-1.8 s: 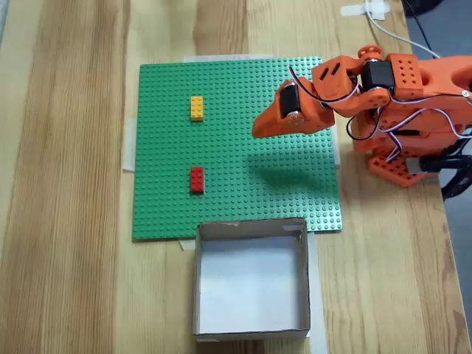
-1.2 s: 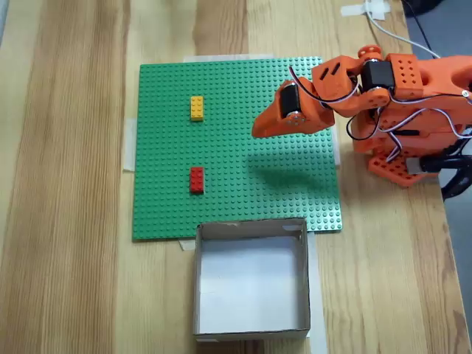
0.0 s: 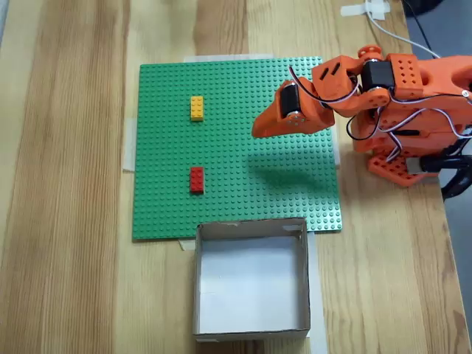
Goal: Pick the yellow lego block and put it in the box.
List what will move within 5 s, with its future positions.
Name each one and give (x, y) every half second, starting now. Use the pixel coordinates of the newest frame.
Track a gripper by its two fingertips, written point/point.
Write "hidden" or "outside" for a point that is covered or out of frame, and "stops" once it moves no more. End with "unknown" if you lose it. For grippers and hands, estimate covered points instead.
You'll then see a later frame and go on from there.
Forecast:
gripper: (256, 138)/(256, 138) (256, 138)/(256, 138) (256, 138)/(256, 138) (256, 138)/(256, 138) (257, 134)/(257, 134) (251, 116)/(251, 116) (240, 95)/(240, 94) (224, 81)/(224, 81) (209, 83)/(206, 81) (210, 104)/(196, 103) (209, 114)/(191, 112)

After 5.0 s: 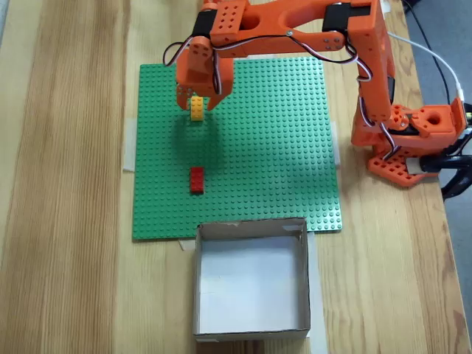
yellow lego block: (197, 108) (198, 108) (200, 106) (203, 103) (205, 113) (206, 142) (223, 203) (247, 242) (255, 276) hidden hidden
gripper: (209, 114)/(191, 112) (209, 117)/(194, 115) (206, 116)/(196, 115) (210, 110)/(200, 109) (213, 114)/(203, 114) (211, 143)/(202, 143) (221, 204)/(212, 206) (251, 242)/(243, 246) (254, 266)/(246, 272) (262, 281)/(254, 287) (257, 288)/(249, 294)

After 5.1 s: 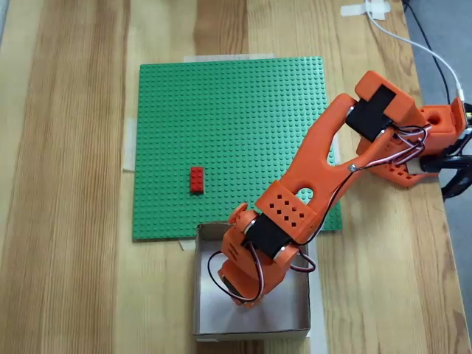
gripper: (255, 288)/(247, 294) (256, 288)/(248, 294) (259, 289)/(245, 300) (259, 278)/(245, 289) (246, 235)/(235, 241) (246, 184)/(239, 185) (246, 139)/(246, 139) (251, 139)/(251, 139) (256, 142)/(256, 142) stops

